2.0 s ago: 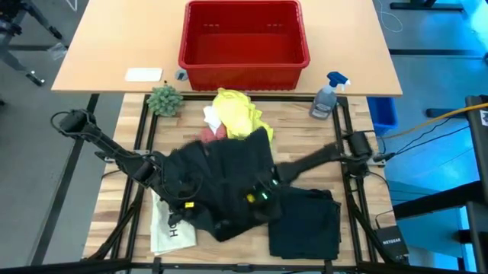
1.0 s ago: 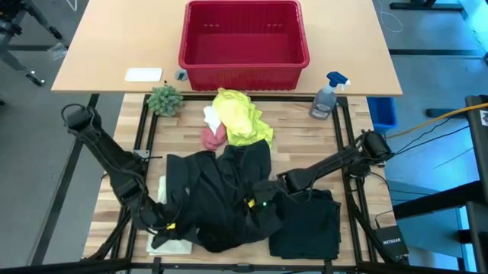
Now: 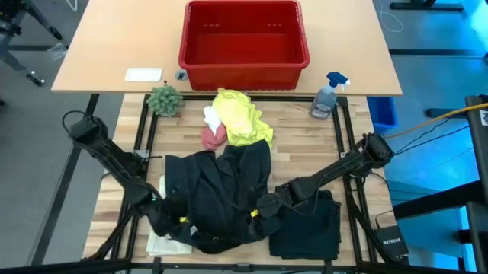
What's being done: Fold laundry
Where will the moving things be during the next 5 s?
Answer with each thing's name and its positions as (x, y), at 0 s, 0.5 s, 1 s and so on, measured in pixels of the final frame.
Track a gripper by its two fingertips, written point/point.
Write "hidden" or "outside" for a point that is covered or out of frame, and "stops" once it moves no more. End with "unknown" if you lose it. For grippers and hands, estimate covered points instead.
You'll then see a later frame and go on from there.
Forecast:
black shorts: (220, 197) (218, 199) (219, 200) (219, 200) (220, 200) (224, 197) (228, 194) (232, 191) (235, 190) stops
robot's left gripper: (197, 214)/(197, 214) (195, 219)/(195, 219) (175, 171)/(177, 171) (165, 169)/(172, 171) (163, 176)/(172, 177) (173, 177)/(175, 177) (195, 167)/(195, 167) (226, 150)/(226, 150) (258, 155)/(258, 155) (263, 164)/(265, 166) (263, 154)/(267, 157)
robot's right gripper: (236, 224)/(237, 215) (237, 220)/(238, 212) (233, 209)/(235, 202) (232, 203)/(234, 196) (237, 201)/(240, 194) (239, 200)/(241, 193) (246, 193)/(248, 186) (252, 193)/(254, 185) (253, 191)/(256, 184) (256, 193)/(259, 185) (261, 198)/(264, 190)

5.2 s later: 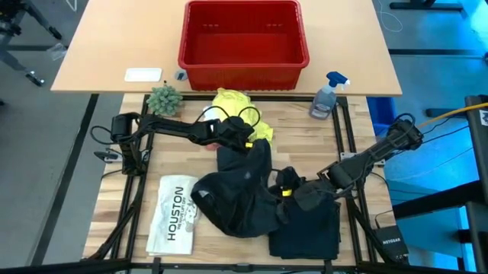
robot's left gripper: (260, 153)/(264, 157) (260, 156)/(264, 161) (237, 156)/(244, 163) (214, 155)/(220, 166) (193, 172)/(198, 182) (179, 172)/(181, 183) (169, 169)/(170, 182) (169, 169)/(170, 182) (171, 168)/(173, 180) (184, 170)/(189, 182) (209, 187)/(209, 203)
robot's right gripper: (263, 201)/(265, 193) (266, 201)/(269, 192) (265, 196)/(268, 188) (247, 198)/(249, 190) (216, 197)/(217, 188) (208, 192)/(209, 184) (204, 194)/(205, 186) (206, 189)/(206, 187) (230, 192)/(230, 191) (259, 202)/(259, 202) (278, 218)/(278, 218)

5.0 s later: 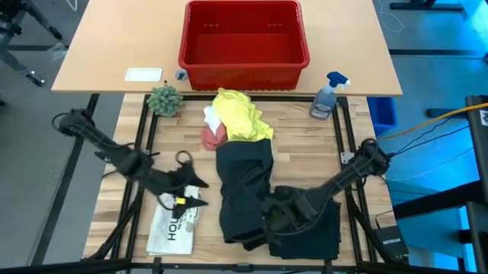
black shorts: (246, 193) (246, 193) (246, 193) (246, 193) (246, 193) (244, 194) (236, 197) (232, 199) stops
robot's left gripper: (209, 187)/(209, 203) (240, 212)/(235, 226) (241, 215)/(240, 230) (249, 254)/(250, 267) (240, 242)/(246, 254) (237, 228)/(244, 237) (217, 238)/(217, 238) (206, 235)/(206, 235) stops
robot's right gripper: (278, 218)/(278, 218) (275, 215)/(276, 215) (281, 221)/(287, 211) (283, 210)/(283, 210) (285, 208)/(290, 199) (282, 204)/(288, 194) (278, 203)/(285, 193) (240, 218)/(245, 207) (225, 195)/(225, 194) (269, 228)/(269, 228) (230, 216)/(230, 216)

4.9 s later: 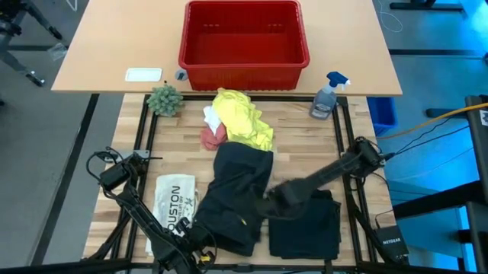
black shorts: (233, 199) (234, 199) (229, 206) (223, 210) (223, 211) (224, 210) (224, 210) (223, 207) (220, 183) (219, 185) (218, 187)
robot's left gripper: (208, 237)/(208, 237) (207, 236)/(207, 236) (207, 249)/(207, 250) (199, 249)/(200, 250) (201, 260)/(205, 268) (188, 256)/(190, 262) (219, 231)/(219, 231) (203, 237)/(203, 237) (209, 213)/(209, 213) (199, 217)/(199, 217) (200, 221)/(200, 221)
robot's right gripper: (242, 217)/(242, 217) (252, 233)/(252, 233) (243, 233)/(243, 226) (244, 238)/(244, 228) (244, 242)/(244, 233) (245, 244)/(244, 235) (237, 234)/(237, 234) (237, 238)/(237, 238) (225, 199)/(225, 199) (240, 205)/(240, 205) (226, 199)/(226, 199)

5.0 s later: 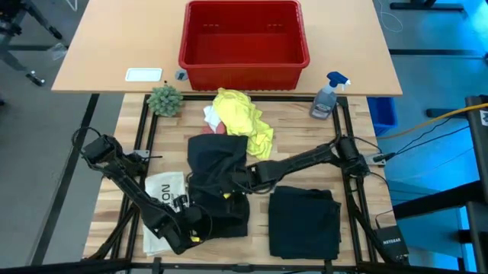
black shorts: (218, 187) (220, 192) (222, 197) (223, 202) (224, 202) (224, 202) (224, 195) (221, 195) (219, 182) (219, 170) (221, 165)
robot's left gripper: (200, 221)/(200, 221) (195, 215)/(195, 215) (194, 216)/(194, 216) (203, 236)/(203, 238) (207, 239)/(205, 252) (211, 244)/(208, 258) (214, 233)/(215, 239) (217, 230)/(217, 232) (211, 182)/(211, 184) (220, 170)/(220, 171) (220, 157)/(221, 158)
robot's right gripper: (226, 199)/(226, 199) (231, 214)/(231, 214) (243, 239)/(243, 239) (236, 221)/(236, 216) (244, 231)/(244, 211) (241, 225)/(244, 206) (240, 218)/(245, 201) (241, 204)/(244, 195) (241, 193)/(244, 185) (241, 186)/(244, 179) (240, 182)/(242, 174)

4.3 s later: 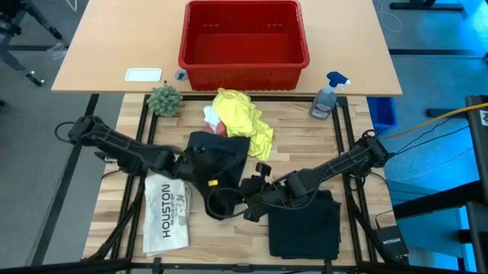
black shorts: (219, 172) (220, 167) (222, 162) (220, 159) (216, 158) (215, 158) (215, 156) (214, 155) (214, 159) (214, 163) (214, 165)
robot's left gripper: (215, 167)/(216, 169) (220, 164)/(221, 165) (219, 142)/(220, 143) (214, 133)/(215, 134) (201, 134)/(202, 134) (200, 136)/(201, 137) (203, 134)/(205, 135) (199, 126)/(201, 127) (198, 134)/(200, 135) (201, 140)/(203, 141) (202, 132)/(203, 133)
robot's right gripper: (241, 193)/(243, 185) (241, 178)/(244, 171) (238, 186)/(238, 181) (230, 185)/(230, 185) (227, 160)/(227, 160) (229, 149)/(229, 149) (232, 143)/(232, 143) (232, 140)/(232, 140) (230, 141)/(230, 141) (227, 146)/(230, 141) (221, 149)/(226, 143)

